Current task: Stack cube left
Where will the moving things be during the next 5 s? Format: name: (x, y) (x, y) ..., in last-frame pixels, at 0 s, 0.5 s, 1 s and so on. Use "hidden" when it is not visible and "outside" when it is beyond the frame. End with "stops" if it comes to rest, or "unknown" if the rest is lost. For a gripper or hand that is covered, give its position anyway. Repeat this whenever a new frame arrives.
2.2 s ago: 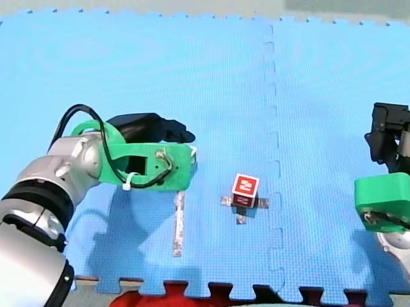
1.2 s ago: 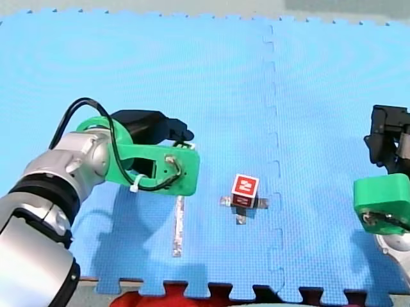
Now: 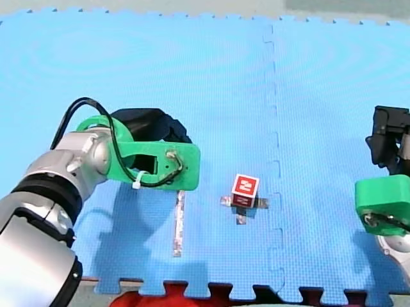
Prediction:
green cube with white markers: hidden hidden (187, 174) (195, 150) (208, 96) (215, 90) (234, 117) (241, 140) (245, 155) (247, 160) (247, 165)
robot's left hand: (157, 177) (160, 180) (159, 180) (175, 145) (175, 103) (175, 100) (202, 129) (209, 147) (210, 158) (214, 163) (215, 168)

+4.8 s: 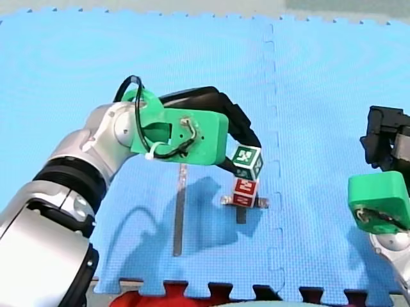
green cube with white markers: (247, 162) (247, 169) (246, 169) (245, 171) (244, 173) (246, 175) stops
robot's left hand: (214, 165) (215, 171) (215, 172) (214, 173) (214, 176) (216, 178) (218, 179) (217, 179) (219, 182) (237, 180) (244, 160)

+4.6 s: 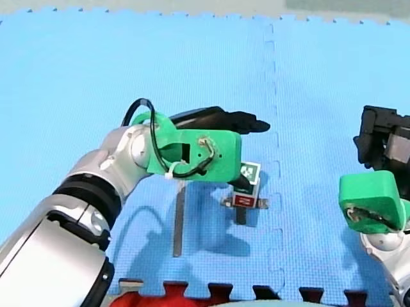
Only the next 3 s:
robot's left hand: (240, 179) (241, 151) (192, 104) (145, 101) (146, 99) (125, 84) (107, 84)
robot's right hand: (348, 127) (348, 127) (351, 131) (355, 133) (372, 136) (388, 138) (392, 140)

